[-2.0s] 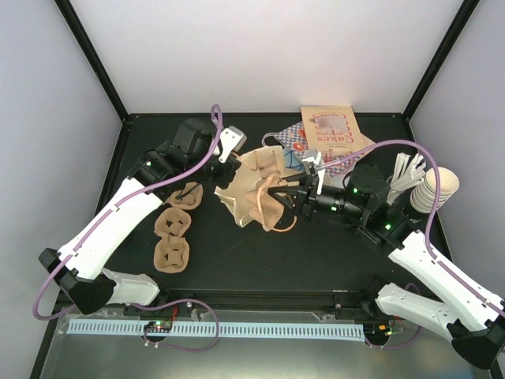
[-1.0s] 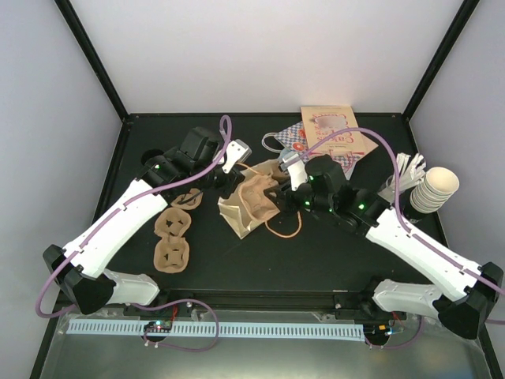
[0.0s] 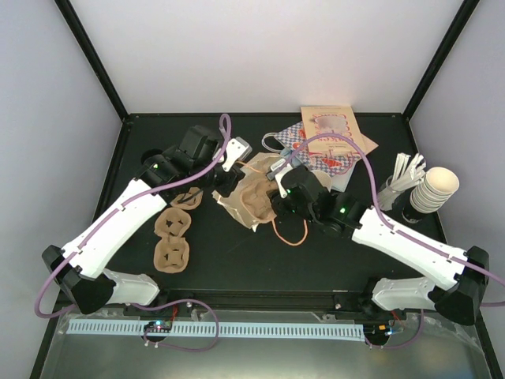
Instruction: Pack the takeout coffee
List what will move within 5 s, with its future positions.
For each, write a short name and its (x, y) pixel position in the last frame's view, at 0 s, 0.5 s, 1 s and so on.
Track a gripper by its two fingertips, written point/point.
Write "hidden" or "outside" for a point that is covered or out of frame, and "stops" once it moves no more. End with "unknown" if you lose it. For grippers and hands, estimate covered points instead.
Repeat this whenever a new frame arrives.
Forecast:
robot's left gripper: (243, 175)/(243, 175) (244, 176)/(244, 176) (245, 178)/(246, 178) (245, 180)/(245, 180) (249, 183)/(249, 183) (250, 183)/(250, 184) (249, 183)/(252, 186) (242, 178)/(255, 190) (231, 182)/(247, 197) (219, 212)/(241, 218) (222, 212)/(244, 215)

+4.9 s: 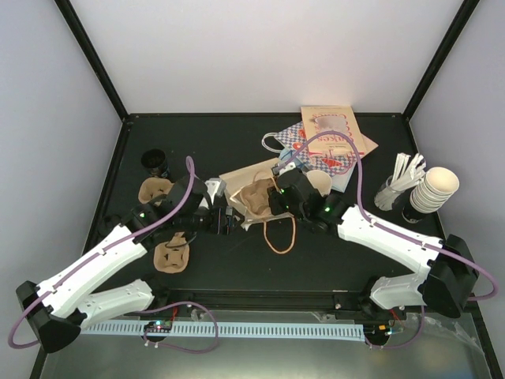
tan paper bag with handles: (256, 193) (257, 192) (261, 194) (260, 194) (259, 192) (259, 190) (261, 195) (263, 200) stops
brown pulp cup carrier: (261, 196) (260, 195) (264, 198) (264, 198) (265, 198) (265, 197) (264, 202) (263, 206) stops
robot's left gripper: (223, 216)/(244, 218) (225, 213)/(246, 215) (229, 172)/(250, 184) (251, 176)/(262, 186) (258, 171)/(259, 171) (257, 170)/(257, 170) (260, 172)/(260, 172) (260, 172)/(261, 172) (261, 179)/(261, 179) (267, 182)/(267, 182) (268, 184)/(268, 184)
robot's right gripper: (268, 190)/(277, 188) (267, 189)/(276, 186) (268, 191)/(276, 187) (268, 190)/(277, 186) (271, 191)/(280, 188) (273, 190)/(282, 187) (266, 195)/(274, 191) (264, 200)/(272, 195) (264, 196)/(272, 192) (264, 197)/(272, 194) (265, 203)/(272, 200)

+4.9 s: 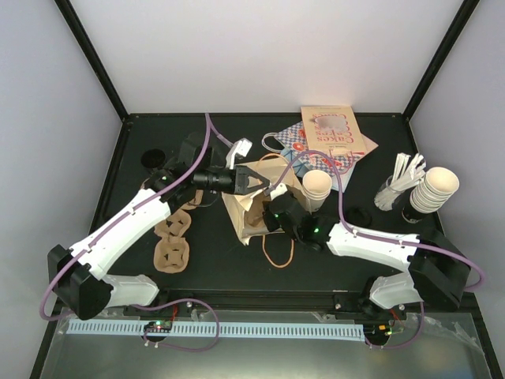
tan paper bag with handles: (263, 201) (266, 202) (270, 204) (272, 206) (273, 209) (274, 212) (273, 214) (278, 219) (280, 222) (275, 221) (273, 221)
brown pulp cup carrier: (264, 209) (267, 211) (270, 213) (271, 214) (271, 215) (271, 216) (271, 216) (274, 224) (275, 231) stops
robot's left gripper: (268, 183)/(269, 183) (266, 186)/(268, 186) (246, 174)/(257, 175) (229, 175)/(244, 170) (234, 182)/(247, 178) (243, 194)/(254, 191) (243, 195)/(254, 192) (245, 209)/(255, 205) (237, 209)/(252, 206) (230, 194)/(242, 199) (233, 191)/(248, 201)
robot's right gripper: (264, 203)/(271, 200) (268, 203)/(275, 200) (271, 206)/(279, 202) (272, 206)/(279, 203) (273, 207)/(280, 203) (273, 210)/(281, 206) (269, 207)/(276, 203) (272, 211)/(279, 206) (284, 231)/(290, 226) (279, 231)/(285, 226) (276, 230)/(282, 225)

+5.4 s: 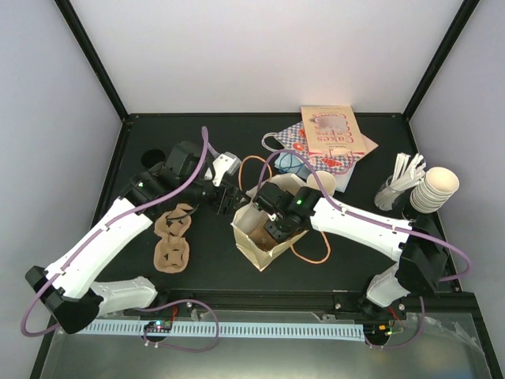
brown pulp cup carrier: (271, 232) (271, 232) (269, 231) (269, 231) (269, 229) (270, 228) (271, 227) (273, 230) (277, 233) (281, 235) (284, 235)
robot's left gripper: (235, 191)/(250, 200) (241, 199)/(250, 203) (245, 198)/(246, 198) stops
robot's right gripper: (275, 230)/(281, 224) (275, 229)/(281, 224) (275, 233)/(281, 227) (273, 237)/(278, 232) (271, 241)/(276, 236) (270, 242)/(276, 236) (268, 245)/(281, 233) (266, 243)/(287, 222) (266, 232)/(288, 211) (264, 224)/(288, 202) (265, 220)/(290, 198)

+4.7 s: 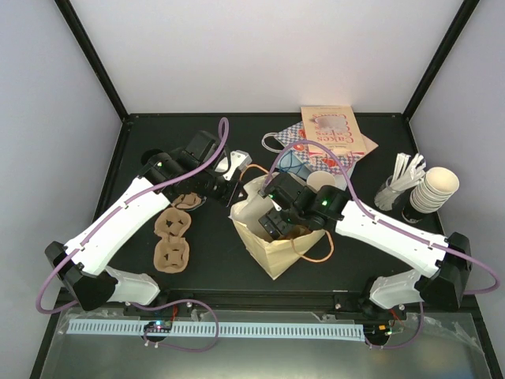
tan paper bag with handles: (276, 225) (280, 227) (282, 224) (272, 215) (270, 215) (269, 213) (267, 213) stops
brown pulp cup carrier: (281, 235) (286, 235) (288, 234) (278, 230) (273, 226) (271, 222) (268, 221) stops
robot's left gripper: (245, 196)/(246, 196) (245, 196)/(246, 196) (246, 192)/(247, 193) (247, 193)/(248, 193) (247, 193)/(248, 193) (247, 193)/(247, 193) (245, 191)/(249, 193) (230, 181)/(255, 194) (209, 177)/(237, 189) (217, 181)/(242, 196) (228, 182)/(252, 196)
robot's right gripper: (265, 223)/(289, 201) (266, 217)/(291, 196) (268, 210)/(292, 190) (260, 214)/(280, 197) (262, 201)/(284, 185) (273, 190)/(297, 174) (282, 182)/(313, 164) (293, 180)/(328, 163) (299, 177)/(336, 164) (307, 179)/(343, 167) (301, 180)/(337, 168)

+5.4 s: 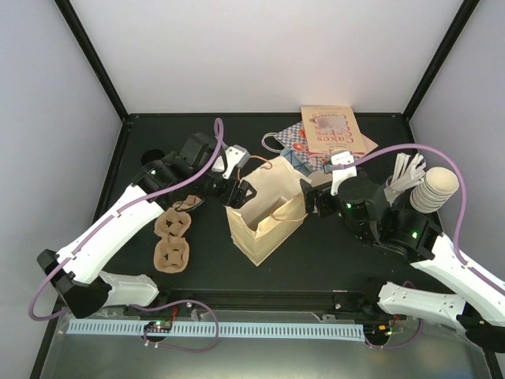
tan paper bag with handles: (266, 210) (265, 210) (261, 205) (255, 204) (255, 218) (256, 228) (256, 232) (258, 233) (261, 189) (249, 177) (247, 171)
brown pulp cup carrier: (267, 220) (267, 219) (263, 213) (254, 207) (254, 215) (254, 221) (255, 224) (255, 224) (263, 197) (251, 187) (248, 182)
robot's left gripper: (236, 182)/(255, 194) (236, 180)/(251, 188) (242, 184)/(243, 184) (233, 177)/(233, 178) (237, 197)/(237, 197) (244, 213)/(244, 213) (248, 232)/(248, 232) (245, 222)/(245, 222) (239, 173)/(239, 173) (232, 158)/(232, 158) (221, 145)/(230, 143)
robot's right gripper: (301, 181)/(337, 169) (301, 181)/(337, 169) (291, 184)/(325, 170) (292, 187)/(326, 175) (285, 209)/(314, 192) (287, 240)/(313, 225) (284, 255)/(309, 241) (287, 251)/(314, 238) (299, 195)/(334, 189) (321, 174)/(349, 174) (318, 182)/(348, 183)

